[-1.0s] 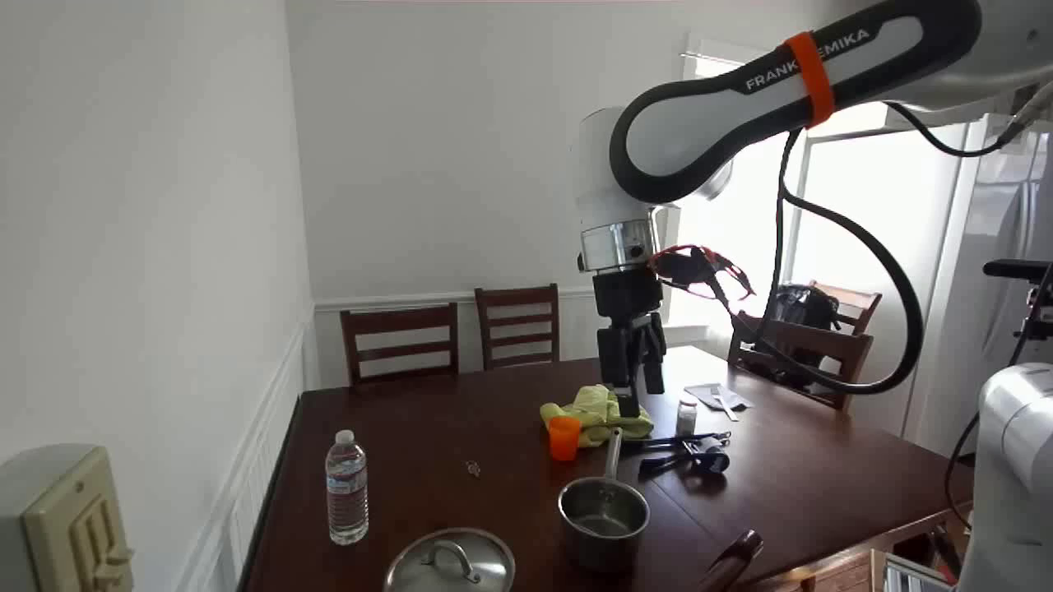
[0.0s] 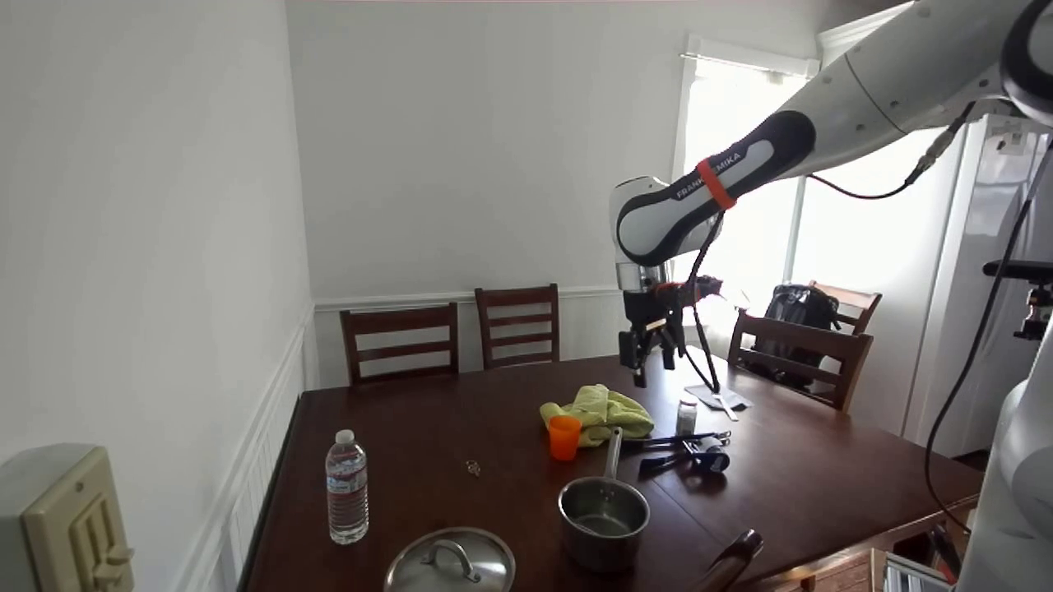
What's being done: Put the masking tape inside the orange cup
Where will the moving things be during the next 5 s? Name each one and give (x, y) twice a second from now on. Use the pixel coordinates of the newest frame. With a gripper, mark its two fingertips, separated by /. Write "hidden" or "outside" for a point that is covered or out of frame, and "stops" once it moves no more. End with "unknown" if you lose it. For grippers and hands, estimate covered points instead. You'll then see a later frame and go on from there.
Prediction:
dark blue masking tape roll: (714, 462) (714, 462) (714, 462) (714, 462) (714, 462) (714, 462) (714, 462) (714, 462) (717, 459) (717, 408) (668, 405)
gripper: (670, 369)/(643, 385) (720, 359)/(697, 374) (723, 358)/(711, 373) (716, 389)/(722, 403) (709, 404)/(718, 417) (708, 422)/(718, 441) (704, 433)/(716, 456) (702, 443)/(715, 463) (705, 445)/(716, 460) (706, 405)/(726, 416) (654, 403)/(680, 415)

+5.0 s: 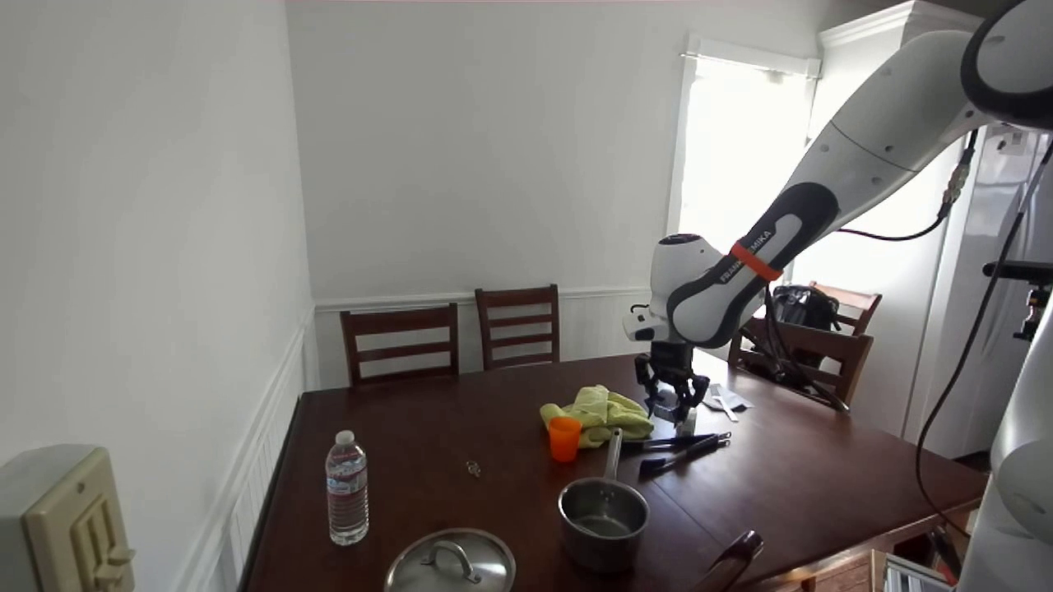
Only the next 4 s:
dark blue masking tape roll: (668, 405) (632, 394) (596, 391) (569, 392) (564, 399) (560, 408) (560, 414) (560, 419) (561, 424)
gripper: (654, 403)/(680, 415) (624, 390)/(645, 405) (559, 365)/(567, 381) (564, 383)/(571, 398) (562, 396)/(567, 410) (554, 393)/(558, 408) (557, 402)/(559, 417) (558, 402)/(559, 417) (562, 388)/(561, 412)

